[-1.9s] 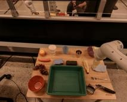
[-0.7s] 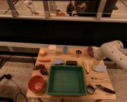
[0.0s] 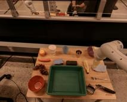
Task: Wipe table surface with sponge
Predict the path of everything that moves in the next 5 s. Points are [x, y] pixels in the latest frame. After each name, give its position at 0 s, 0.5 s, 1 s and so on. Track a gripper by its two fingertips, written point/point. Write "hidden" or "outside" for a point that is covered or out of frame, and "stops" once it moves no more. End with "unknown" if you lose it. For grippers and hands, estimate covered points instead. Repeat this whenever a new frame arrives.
robot's right gripper: [93, 65]/[92, 48] [93, 65]/[92, 48] [93, 65]/[92, 48] [93, 65]/[92, 48] [93, 65]/[92, 48] [93, 65]/[92, 49] [91, 65]/[90, 51] [90, 65]/[88, 52] [89, 65]/[86, 53] [88, 66]/[85, 53] [87, 67]/[84, 54]

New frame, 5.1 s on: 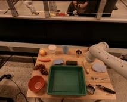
robot's right gripper: [86, 67]/[84, 54] [86, 68]/[83, 55] [85, 67]/[82, 55] [78, 65]/[74, 53] [74, 62]/[70, 50] [73, 62]/[69, 51] [73, 62]/[69, 51] [73, 62]/[69, 51] [72, 62]/[68, 51] [68, 62]/[64, 51] [66, 62]/[61, 51]

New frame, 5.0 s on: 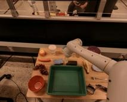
robot's right gripper: [66, 62]/[61, 51] [63, 62]/[58, 51] [61, 63]/[56, 52] [61, 64]/[56, 54] [62, 65]/[57, 55] [64, 66]/[59, 56] [65, 66]/[60, 56] [61, 65]/[56, 55] [61, 65]/[56, 56] [61, 66]/[57, 57] [61, 65]/[58, 59]

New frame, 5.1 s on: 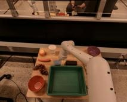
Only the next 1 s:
robot's right gripper: [61, 65]/[58, 60] [60, 63]/[59, 61] [60, 62]/[59, 61]

